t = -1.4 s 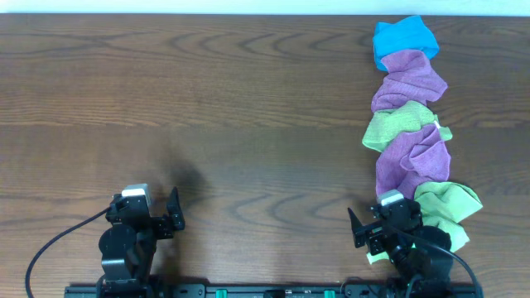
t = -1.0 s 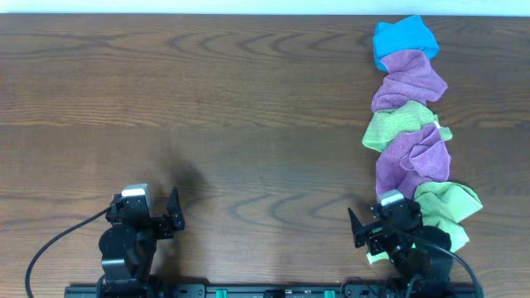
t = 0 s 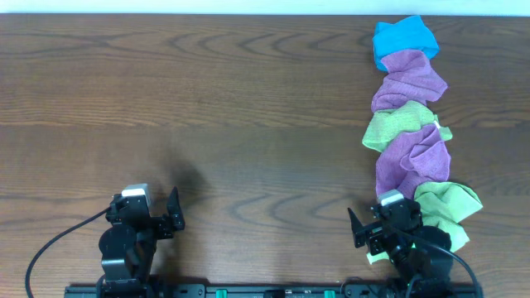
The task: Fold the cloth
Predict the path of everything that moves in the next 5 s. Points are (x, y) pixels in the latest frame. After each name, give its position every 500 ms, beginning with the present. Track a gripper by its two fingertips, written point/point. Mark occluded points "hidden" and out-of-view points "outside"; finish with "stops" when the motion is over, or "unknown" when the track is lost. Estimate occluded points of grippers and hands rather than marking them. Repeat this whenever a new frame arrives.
blue cloth: (404, 42) (404, 42) (404, 42) (404, 42) (404, 42) (405, 43) (405, 44) (403, 43) (383, 42) (351, 41) (338, 39)
purple cloth: (408, 81) (408, 81) (408, 81) (408, 81) (408, 81) (408, 82) (408, 84) (408, 84) (396, 87) (376, 91) (370, 99)
robot's right gripper: (350, 210)/(389, 193) (338, 195)/(372, 176) (344, 155)/(373, 147) (345, 81)/(378, 81) (366, 16)/(401, 23) (371, 38)/(405, 45) (374, 36)/(403, 42) (381, 45)/(394, 47) (367, 42)/(367, 42) (332, 40)/(347, 39) (344, 75)/(380, 73)

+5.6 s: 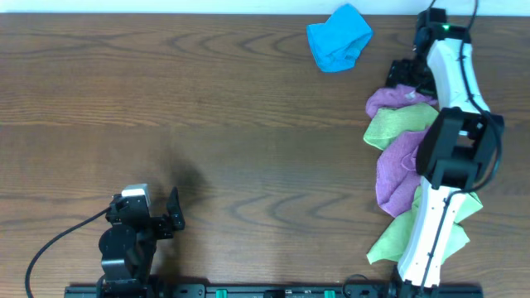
blue cloth: (338, 39) (338, 39) (338, 41) (338, 43) (333, 58) (304, 94) (276, 130) (270, 137) stops
purple cloth: (402, 98) (403, 87) stops
robot's right gripper: (395, 85)/(432, 94) (398, 18)/(440, 28) (306, 21)/(340, 18) (316, 43)/(335, 42) (325, 63)/(325, 63) (282, 10)/(282, 10) (264, 50)/(314, 22) (281, 106)/(290, 100) (303, 115)/(320, 100) (292, 113)/(305, 96) (293, 105)/(293, 105)

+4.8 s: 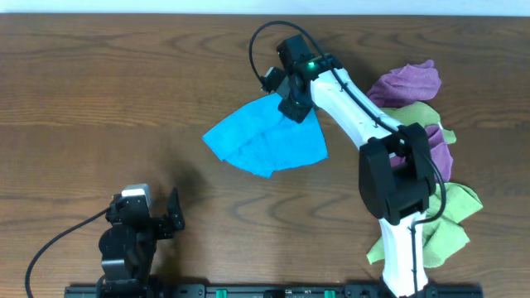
blue cloth: (270, 137) (273, 128) (277, 119) stops
robot's left gripper: (134, 193)/(175, 190) (134, 193)/(175, 190) (134, 193)/(175, 190) (134, 193)/(175, 190) (134, 193)/(175, 190) (173, 191)/(200, 189) (178, 172)/(205, 167) (208, 112)/(246, 123) (225, 119)/(257, 136) (233, 122)/(261, 138) (244, 126)/(265, 138)
robot's right gripper: (290, 112)/(297, 102) (289, 78)/(289, 78) (307, 61)/(342, 46) (310, 91)/(310, 91) (335, 170)/(363, 154) (334, 242)/(366, 208) (332, 232)/(365, 196) (336, 223)/(372, 191) (338, 226)/(376, 195) stops

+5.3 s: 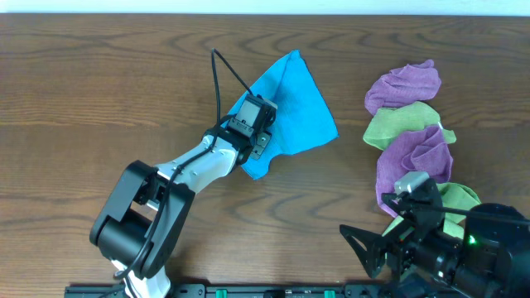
blue cloth: (277, 118) (273, 117) (259, 114) (255, 113) (254, 113) (253, 113) (254, 116) (255, 132) (250, 137) stops
robot's left gripper: (243, 127)/(260, 137) (253, 127)/(254, 127) (196, 95)/(197, 95) (155, 122)/(184, 106) (189, 149)/(229, 150) (200, 166)/(240, 169) (201, 166)/(240, 169) (173, 156)/(212, 153) (177, 159)/(216, 155) (173, 189)/(207, 178) (185, 198)/(217, 186)
robot's right gripper: (340, 227)/(378, 197) (340, 227)/(379, 197) (343, 223)/(383, 194) (337, 209)/(378, 183) (327, 114)/(327, 114) (311, 117)/(311, 117) (315, 124)/(315, 124) (305, 170)/(305, 170) (292, 180)/(311, 176) (312, 181)/(335, 176) (308, 189)/(325, 188)

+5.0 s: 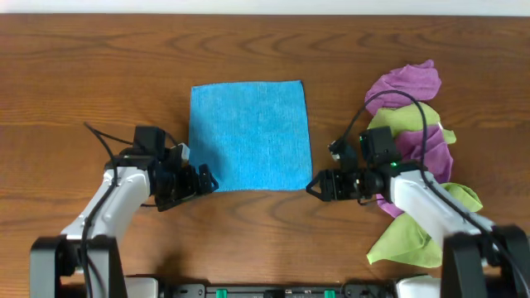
blue cloth: (250, 137) (250, 137) (250, 137) (250, 137) (249, 148) (247, 153) (247, 149) (247, 144) stops
robot's left gripper: (186, 199)/(217, 186) (195, 188)/(218, 177) (201, 187)/(211, 182) (204, 188)/(205, 188) (200, 187)/(201, 187) (189, 183)/(189, 183) (193, 138)/(193, 138) (190, 148)/(191, 147) (180, 157)/(198, 148) (193, 133)/(194, 133) (196, 148)/(196, 147)
robot's right gripper: (308, 190)/(325, 189) (306, 186)/(323, 185) (298, 184)/(311, 184) (306, 182)/(306, 182) (304, 177)/(304, 177) (306, 179)/(306, 179) (299, 134)/(299, 134) (301, 146)/(301, 146) (299, 143)/(306, 143) (303, 130)/(303, 130) (296, 132)/(320, 131)

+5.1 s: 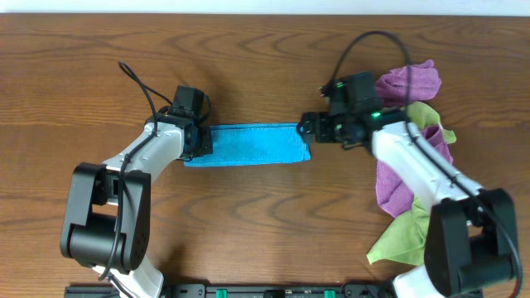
blue cloth: (247, 144) (247, 144) (257, 145) (277, 142) (283, 140) (278, 140) stops
robot's left gripper: (196, 148)/(196, 148) (196, 147)/(197, 147) (195, 151)/(196, 151) (158, 130)/(159, 129) (153, 149)/(155, 149) (165, 152)/(177, 149) (206, 159)/(235, 145) (235, 154)/(257, 135) stops
robot's right gripper: (298, 128)/(330, 128) (286, 143)/(307, 145) (292, 148)/(292, 148) (335, 120)/(335, 120) (262, 145)/(286, 135) (260, 138)/(274, 136) (312, 118)/(312, 118) (319, 125)/(319, 125) (292, 133)/(292, 133) (282, 133)/(282, 133) (266, 143)/(277, 141)

